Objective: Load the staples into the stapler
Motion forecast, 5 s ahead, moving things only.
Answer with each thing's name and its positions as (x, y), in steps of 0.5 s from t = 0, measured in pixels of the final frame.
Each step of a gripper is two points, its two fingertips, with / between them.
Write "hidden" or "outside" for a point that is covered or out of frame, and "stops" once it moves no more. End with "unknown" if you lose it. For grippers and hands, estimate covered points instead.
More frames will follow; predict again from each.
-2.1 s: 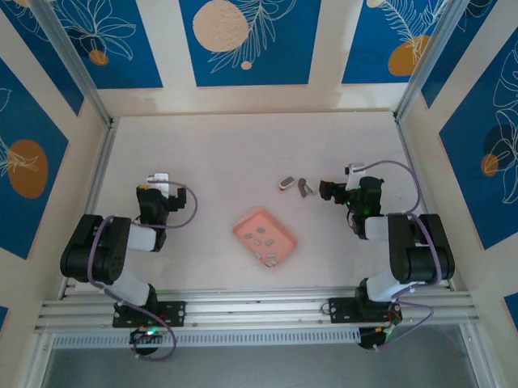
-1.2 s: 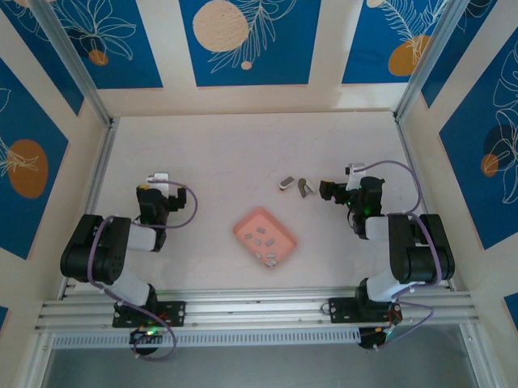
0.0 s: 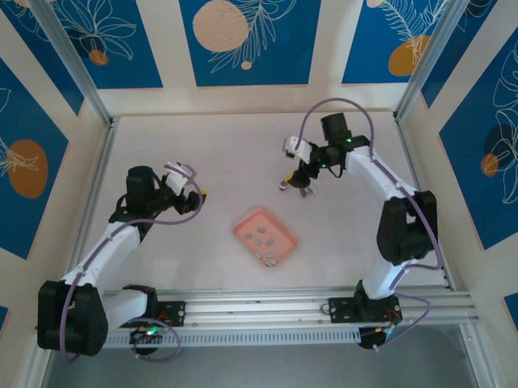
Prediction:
pink mini stapler: (287, 183) (287, 183) (286, 184) (286, 184) (290, 193) (298, 218) (298, 222) (299, 223) hidden hidden (262, 200)
robot's left gripper: (194, 178)/(207, 191) (197, 189)/(208, 203) (198, 192)/(208, 206) (199, 193)/(209, 207) (200, 187)/(211, 197) (227, 176)/(237, 187) (231, 180)/(242, 191) (232, 181)/(243, 192) (234, 182)/(245, 193) (240, 176)/(251, 185) (249, 179)/(259, 182)
robot's right gripper: (287, 178)/(291, 156) (283, 191)/(278, 173) (284, 190)/(278, 175) (285, 191)/(281, 182) (284, 185)/(283, 180) (285, 176)/(286, 171) (282, 208)/(295, 207) (290, 223)/(306, 222) (296, 226)/(307, 226) (296, 211)/(303, 209) (261, 206)/(264, 199)

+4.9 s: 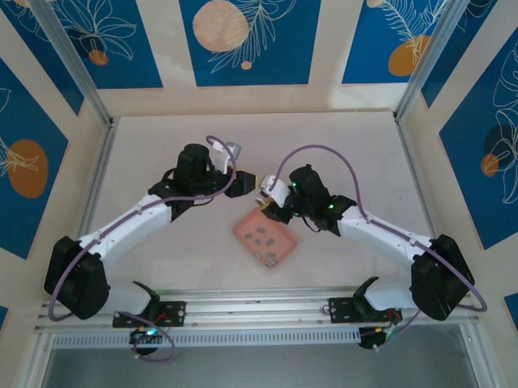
pink mini stapler: (262, 200) (259, 198) (259, 193) (260, 195) (258, 199) (261, 204) (261, 205) (260, 204) (263, 201) (268, 193) (271, 181)
robot's left gripper: (249, 175)/(259, 179) (248, 183)/(257, 185) (250, 191)/(258, 193) (258, 191)/(262, 192) (258, 196)/(260, 198) (263, 205)/(264, 210) (260, 206)/(261, 211) (259, 205)/(259, 210) (258, 204)/(258, 209) (260, 194)/(262, 200) (264, 182)/(266, 187)
robot's right gripper: (263, 206)/(267, 199) (258, 203)/(261, 195) (255, 197)/(259, 189) (256, 197)/(260, 190) (272, 195)/(279, 182) (271, 211)/(274, 195) (264, 211)/(265, 194) (257, 210)/(263, 195) (275, 196)/(284, 189) (284, 182)/(294, 185) (283, 172)/(289, 182)

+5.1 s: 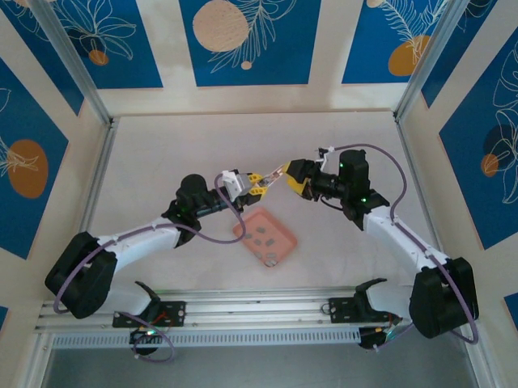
pink mini stapler: (271, 179) (271, 179) (270, 175) (268, 174) (268, 173) (265, 173) (256, 181) (252, 181) (249, 178) (240, 183) (233, 189)
robot's left gripper: (264, 181)/(267, 186) (265, 181)/(267, 186) (265, 179)/(267, 184) (265, 176)/(267, 181) (264, 176)/(268, 184) (250, 179)/(261, 190) (244, 190)/(256, 199) (248, 186)/(260, 194) (251, 186)/(257, 189) (226, 194)/(232, 196) (232, 195)/(238, 196)
robot's right gripper: (282, 170)/(287, 180) (277, 171)/(279, 176) (275, 168)/(278, 173) (276, 164)/(278, 169) (275, 167)/(278, 169) (270, 163)/(274, 163) (255, 175)/(259, 174) (251, 178)/(256, 176) (250, 178)/(257, 175) (260, 171)/(274, 169) (264, 175)/(278, 174)

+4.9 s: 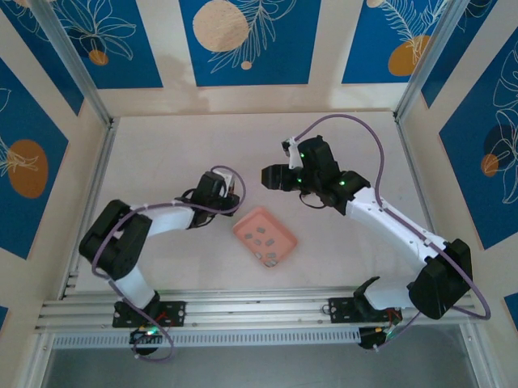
brown mini stapler: (305, 188) (305, 188) (305, 188) (305, 188) (305, 188) (305, 188) (305, 188) (305, 188) (306, 188) (304, 187) (286, 179)
robot's left gripper: (229, 199)/(235, 200) (236, 193)/(242, 194) (233, 193)/(244, 195) (233, 185)/(244, 187) (232, 194)/(244, 194) (233, 197)/(244, 198) (229, 197)/(242, 197) (216, 188)/(231, 188) (215, 188)/(230, 188) (214, 188)/(229, 188) (230, 177)/(243, 177)
robot's right gripper: (263, 175)/(278, 174) (266, 175)/(281, 175) (267, 175)/(282, 174) (273, 175)/(288, 176) (270, 176)/(285, 177) (269, 177)/(284, 178) (270, 177)/(285, 178) (293, 178)/(312, 181) (299, 190)/(317, 187) (301, 195)/(308, 193) (292, 178)/(298, 175)

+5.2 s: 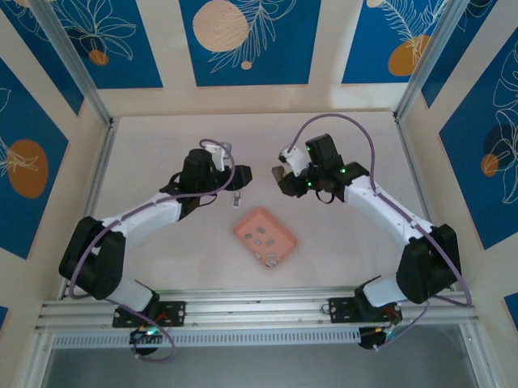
brown mini stapler: (279, 175) (274, 174) (269, 172) (268, 171) (269, 170) (269, 169) (270, 172) (272, 177) (272, 181) (271, 185) (270, 189)
robot's left gripper: (240, 172)/(251, 171) (258, 169)/(266, 168) (261, 168)/(268, 168) (260, 167)/(268, 167) (261, 168)/(269, 168) (264, 173)/(271, 172) (268, 173)/(270, 173) (270, 173)/(271, 176) (270, 183)/(270, 187) (270, 187)/(269, 192) (270, 187)/(269, 192)
robot's right gripper: (281, 184)/(286, 179) (268, 188)/(271, 182) (268, 188)/(272, 182) (268, 187)/(272, 182) (268, 185)/(273, 180) (266, 181)/(271, 176) (266, 183)/(273, 176) (287, 179)/(295, 167) (289, 190)/(293, 173) (279, 200)/(279, 182) (277, 194)/(276, 181)

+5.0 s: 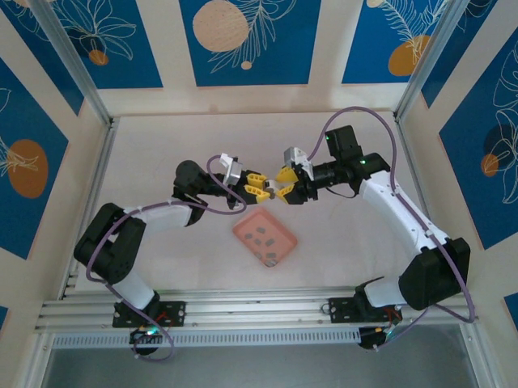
brown mini stapler: (270, 189) (275, 186) (278, 185) (274, 186) (271, 186) (270, 189) (272, 190) (271, 192) (269, 193) (266, 188) (262, 181)
robot's left gripper: (270, 187)/(269, 192) (267, 177)/(268, 190) (248, 177)/(260, 189) (265, 189)/(273, 201) (266, 185)/(274, 197) (248, 176)/(260, 186) (243, 176)/(253, 191) (255, 176)/(260, 193) (267, 185)/(269, 200) (269, 188)/(270, 194) (265, 181)/(269, 183)
robot's right gripper: (277, 195)/(276, 181) (282, 187)/(283, 182) (284, 187)/(287, 186) (277, 190)/(280, 191) (275, 190)/(278, 191) (276, 196)/(279, 197) (282, 202)/(285, 204) (278, 203)/(281, 205) (274, 203)/(277, 205) (273, 199)/(276, 201) (277, 176)/(288, 180)

